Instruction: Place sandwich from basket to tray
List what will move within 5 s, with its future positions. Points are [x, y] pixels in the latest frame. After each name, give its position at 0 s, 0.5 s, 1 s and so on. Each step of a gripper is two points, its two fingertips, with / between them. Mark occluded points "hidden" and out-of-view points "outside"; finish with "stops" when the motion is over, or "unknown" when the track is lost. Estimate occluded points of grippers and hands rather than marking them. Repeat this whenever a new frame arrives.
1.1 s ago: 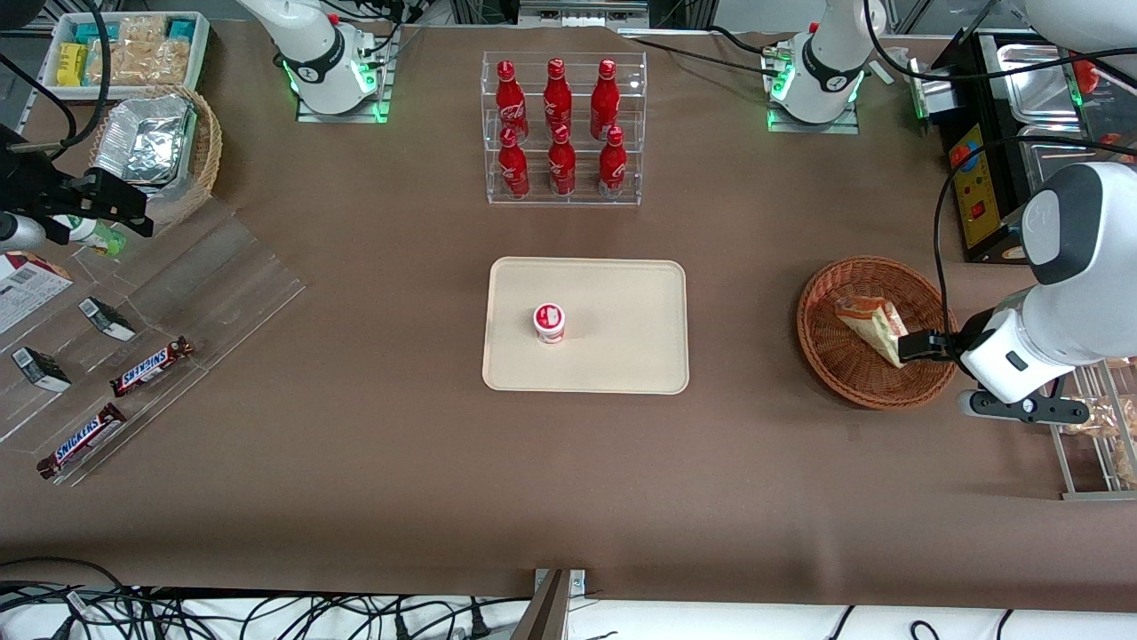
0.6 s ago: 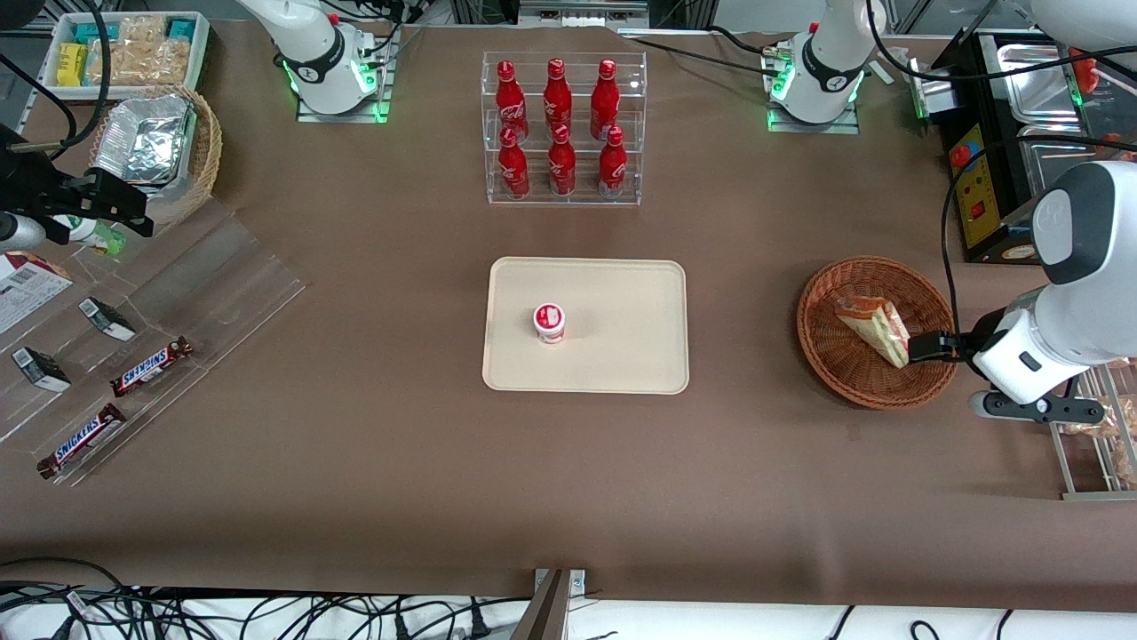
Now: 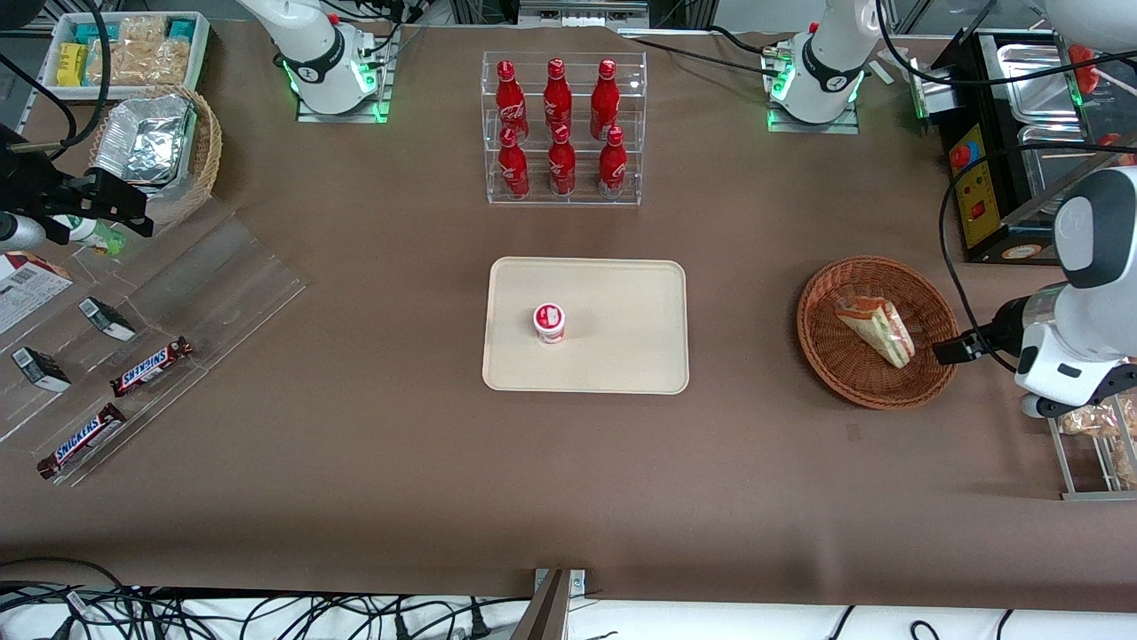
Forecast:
wrapped triangular sandwich: [876, 329] [876, 329] [876, 329] [876, 329] [876, 329] [878, 331] [872, 327] [856, 320] [780, 303] [688, 295] [652, 305]
gripper: [938, 350]/[993, 327] [901, 350]/[942, 315] [862, 333]/[902, 304] [855, 328]/[895, 300] [863, 328]/[900, 302] [874, 324]/[892, 310] [881, 324]/[898, 312] [868, 305]/[887, 299] [775, 283]/[797, 281] [671, 260]/[692, 261] [635, 284]/[655, 284]

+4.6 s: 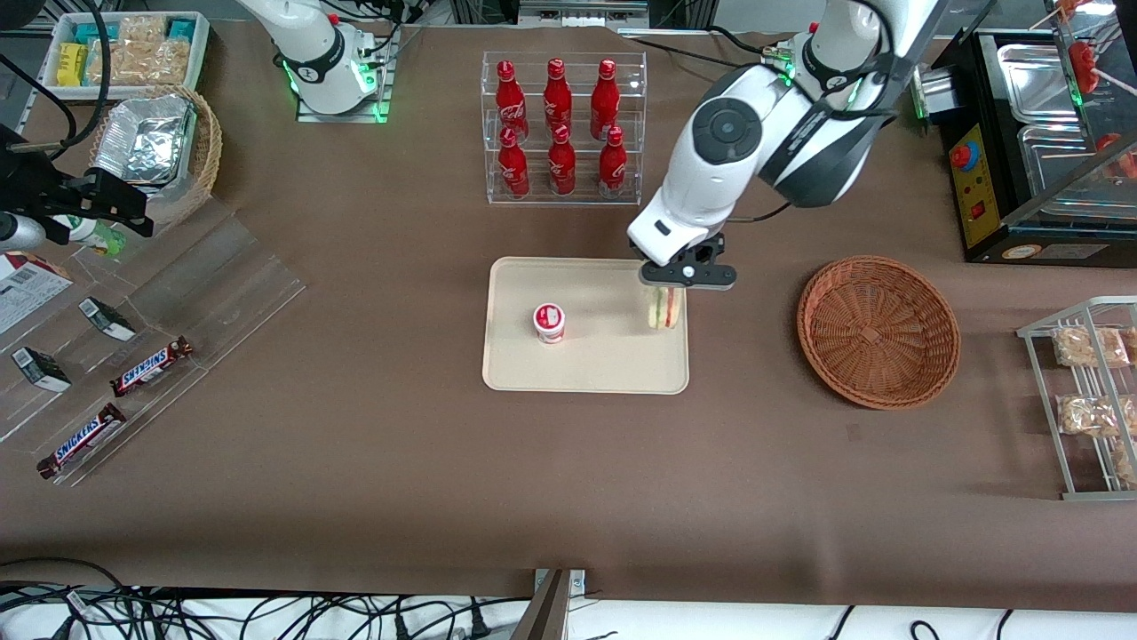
wrapped triangular sandwich: [664, 295] [647, 309] [637, 318] stops
gripper: [655, 266]/[676, 267] [632, 286]/[650, 286] [626, 296]/[645, 296] [628, 304]/[647, 304] [623, 304]/[652, 303] [603, 298]/[651, 296] [600, 290]/[653, 283] [626, 302]/[682, 289] [708, 344]/[767, 327] [815, 348]/[879, 345] [880, 360]/[939, 367]

